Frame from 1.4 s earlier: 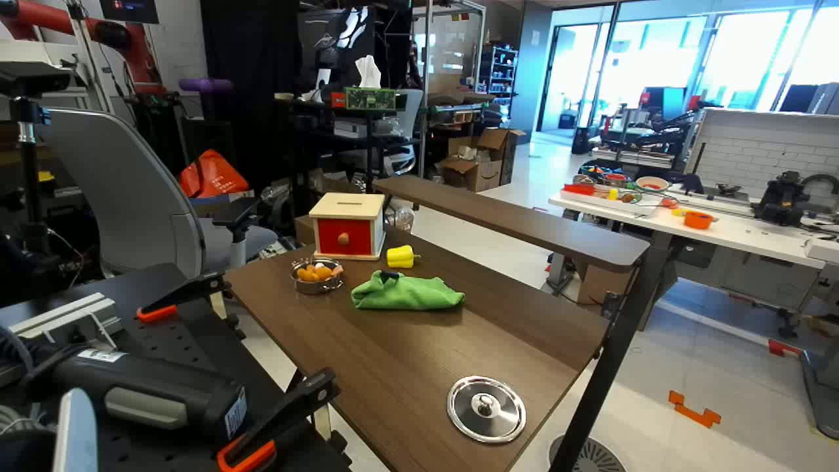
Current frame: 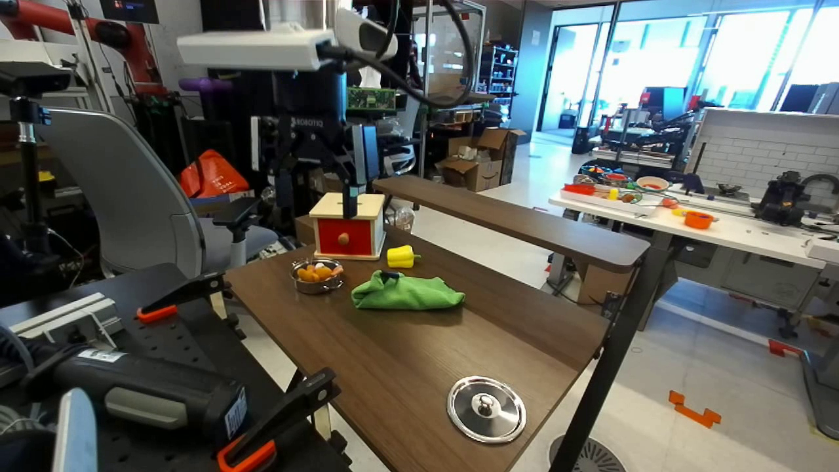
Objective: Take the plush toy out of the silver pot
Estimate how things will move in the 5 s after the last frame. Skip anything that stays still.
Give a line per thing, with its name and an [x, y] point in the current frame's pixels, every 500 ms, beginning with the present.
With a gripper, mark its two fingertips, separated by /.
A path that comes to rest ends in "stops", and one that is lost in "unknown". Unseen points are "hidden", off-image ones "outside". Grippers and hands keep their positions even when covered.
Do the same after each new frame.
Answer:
orange plush toy: [317, 273] [317, 273] [317, 273] [317, 273] [317, 273] [318, 273] [326, 271] [342, 265] [364, 235] [445, 239] [501, 262]
gripper: [350, 214]/[290, 205] [347, 237]/[296, 232] [350, 247]/[304, 244] [350, 256]/[307, 253] [343, 263]/[302, 261] [333, 272]/[314, 271] [333, 270]/[330, 270] [347, 263]/[344, 263] [368, 228]/[365, 228] [454, 216]/[451, 216] [510, 257]/[506, 256]

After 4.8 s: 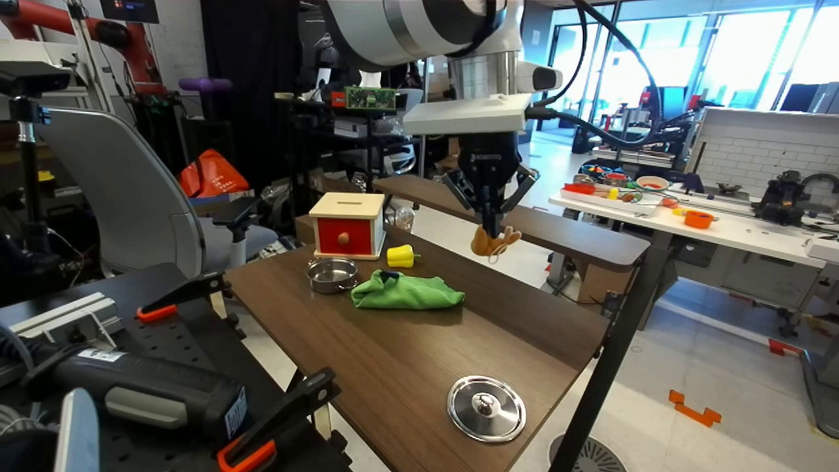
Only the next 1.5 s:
orange plush toy: [493, 241] [513, 293] [510, 315] [507, 334]
gripper: [495, 236]/[491, 236] [517, 287]/[514, 286] [513, 322]/[510, 321] [524, 327]/[505, 321]

